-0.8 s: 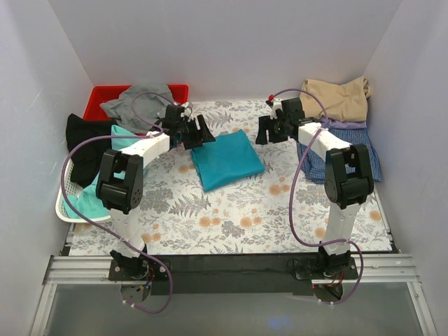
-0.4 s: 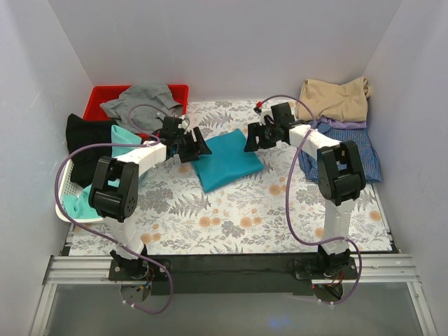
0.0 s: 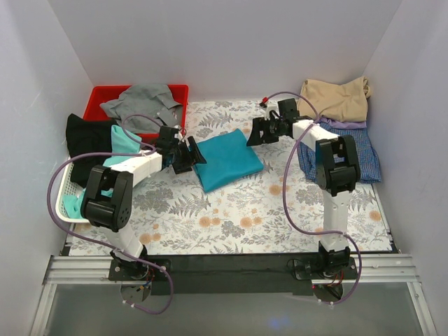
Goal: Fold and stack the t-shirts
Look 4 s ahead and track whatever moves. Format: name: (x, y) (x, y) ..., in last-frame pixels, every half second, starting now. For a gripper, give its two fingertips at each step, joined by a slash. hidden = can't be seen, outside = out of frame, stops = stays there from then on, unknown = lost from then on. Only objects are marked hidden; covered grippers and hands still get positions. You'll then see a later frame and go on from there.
folded teal t-shirt: (227, 160) (228, 158) (228, 159) (228, 160) (227, 160) (233, 151) (259, 118) (303, 96) (325, 94)
robot's left gripper: (192, 169)/(206, 162) (199, 166)/(212, 159) (207, 158)/(218, 151) (206, 160)/(218, 153) (206, 161)/(218, 154) (194, 162)/(209, 154) (192, 150)/(208, 142) (196, 149)/(212, 141) (197, 151)/(213, 143)
robot's right gripper: (248, 144)/(259, 142) (249, 146)/(255, 145) (242, 159)/(248, 158) (241, 159)/(248, 160) (239, 160)/(239, 160) (245, 149)/(245, 149) (270, 93)/(270, 93) (327, 86)/(327, 86) (354, 84)/(354, 84)

